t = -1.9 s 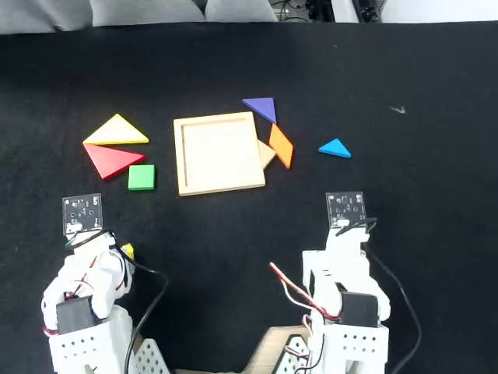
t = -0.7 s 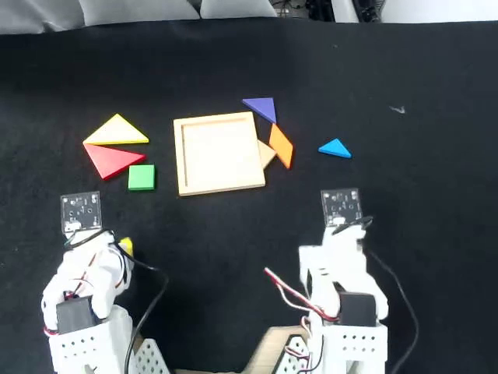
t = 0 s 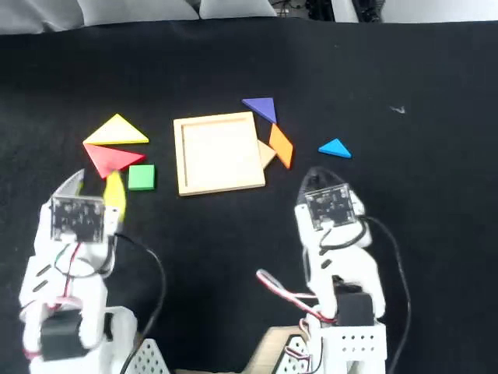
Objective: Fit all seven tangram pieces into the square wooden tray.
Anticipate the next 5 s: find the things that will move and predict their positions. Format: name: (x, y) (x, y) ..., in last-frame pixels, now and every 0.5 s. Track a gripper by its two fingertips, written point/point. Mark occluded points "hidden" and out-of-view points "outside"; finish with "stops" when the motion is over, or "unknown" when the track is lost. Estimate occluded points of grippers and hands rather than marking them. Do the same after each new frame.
large yellow triangle: (117, 132) (117, 132) (117, 132) (117, 132) (122, 147) (123, 154) (123, 159) stops
large red triangle: (111, 160) (111, 160) (111, 160) (111, 160) (110, 163) (105, 169) (101, 175) stops
green square: (142, 178) (142, 178) (142, 178) (142, 178) (142, 178) (140, 191) (138, 202) stops
left gripper: (82, 170)/(115, 171) (88, 129)/(124, 131) (82, 97)/(115, 90) (95, 121)/(113, 118) (115, 134)/(129, 131) (122, 132)/(144, 133) (122, 130)/(154, 133) (114, 148)/(148, 143) (117, 164)/(151, 149) (114, 167)/(150, 150) (109, 170)/(141, 153)
right gripper: (313, 169)/(323, 168) (308, 176)/(318, 175) stops

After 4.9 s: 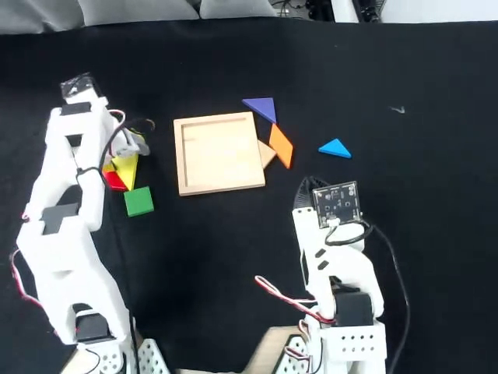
large yellow triangle: (122, 160) (114, 164) (107, 167) (114, 154) (174, 144) (197, 145) (183, 150) (161, 159) (146, 166) (152, 165) (158, 165)
large red triangle: (101, 175) (93, 176) (85, 176) stops
green square: (138, 202) (138, 202) (138, 202) (138, 202) (138, 202) (138, 202) (138, 202) (131, 204) (124, 206) stops
square wooden tray: (218, 153) (218, 153) (218, 153) (218, 153) (218, 153) (218, 153) (214, 156) (196, 161) (180, 164) stops
left gripper: (110, 169)/(145, 152) (104, 171)/(126, 158) (98, 171)/(109, 162) (105, 153)/(117, 147) (166, 144)/(179, 142) (189, 146)/(202, 145) (177, 150)/(189, 148) (154, 158)/(167, 157) (141, 160)/(156, 161) (149, 151)/(169, 151) (156, 141)/(181, 142)
right gripper: (307, 178)/(317, 178) (307, 178)/(317, 178) (307, 178)/(317, 178) (307, 180)/(316, 179) (316, 179)/(326, 179) (321, 180)/(331, 180) stops

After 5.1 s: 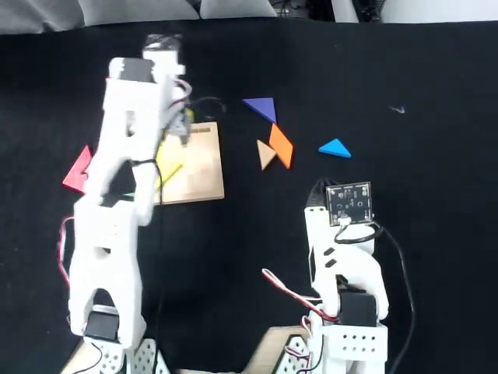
large red triangle: (84, 176) (84, 176) (84, 176) (84, 176) (84, 176) (84, 176) (78, 169) (82, 166) (111, 163) (117, 156) (113, 147)
left gripper: (158, 139)/(184, 140) (160, 142)/(184, 144) (161, 146)/(185, 148) (130, 160)/(157, 154) (90, 177)/(122, 160) (50, 193)/(87, 166) (48, 178)/(81, 159) (57, 169)/(86, 157) (91, 163)/(117, 154) (106, 147)/(128, 141) (104, 141)/(124, 136)

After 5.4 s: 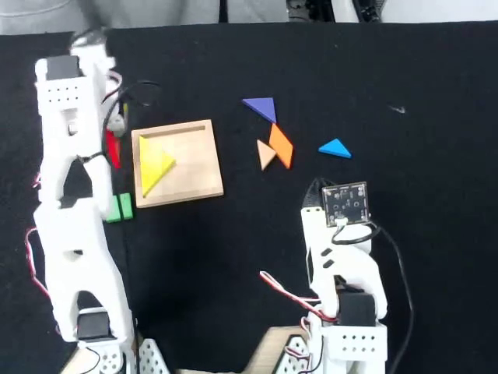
large red triangle: (111, 139) (181, 178) (184, 188) (185, 183) (184, 182) (181, 175) (179, 179) (177, 182) (173, 185) stops
left gripper: (103, 136)/(121, 132) (173, 166)/(176, 180) (176, 173)/(177, 187) (177, 170)/(179, 184) (170, 167)/(175, 182) (171, 140)/(177, 154) (180, 155)/(187, 168) (188, 164)/(195, 177) (194, 166)/(201, 179) (181, 150)/(196, 154) (139, 146)/(167, 140)

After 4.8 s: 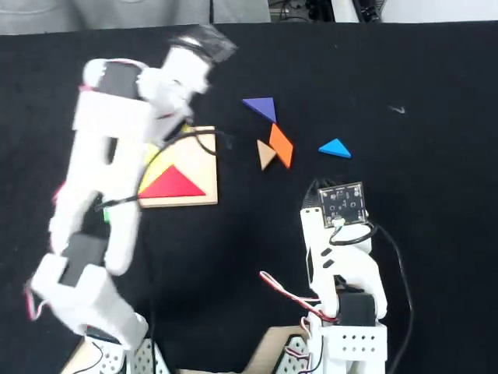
orange parallelogram: (281, 146) (281, 146) hidden hidden (280, 143) (288, 155) (299, 171) (299, 171) hidden (299, 171) (300, 170)
left gripper: (165, 132)/(188, 128) (100, 165)/(135, 158) (77, 196)/(105, 181) (71, 210)/(95, 191) (76, 212)/(99, 193) stops
right gripper: (315, 180)/(324, 180) (296, 183)/(316, 175) (280, 161)/(299, 151) (275, 148)/(291, 138) (276, 141)/(291, 132) (288, 145)/(301, 136) (300, 155)/(313, 146) (293, 163)/(311, 151) (295, 185)/(316, 170) (293, 185)/(313, 169) (294, 179)/(313, 165)

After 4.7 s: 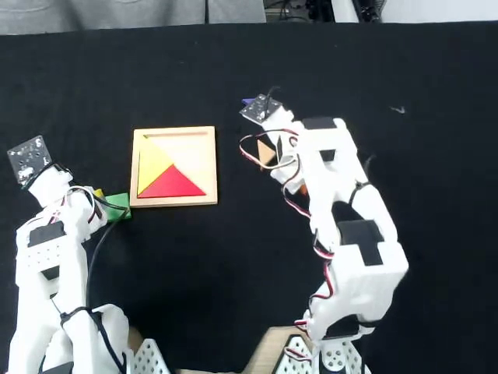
orange parallelogram: (299, 171) (300, 169) (303, 169) (302, 179) (300, 178) (304, 179) (309, 182) (314, 185) (317, 188) (318, 189) (301, 181)
right gripper: (293, 184)/(313, 168) (294, 176)/(313, 162) (296, 176)/(314, 163) (295, 180)/(314, 169) (291, 175)/(313, 172) (294, 175)/(316, 173) (298, 178)/(321, 175) (302, 180)/(325, 177) (305, 182)/(328, 180) (306, 185)/(330, 182) (289, 177)/(312, 173)

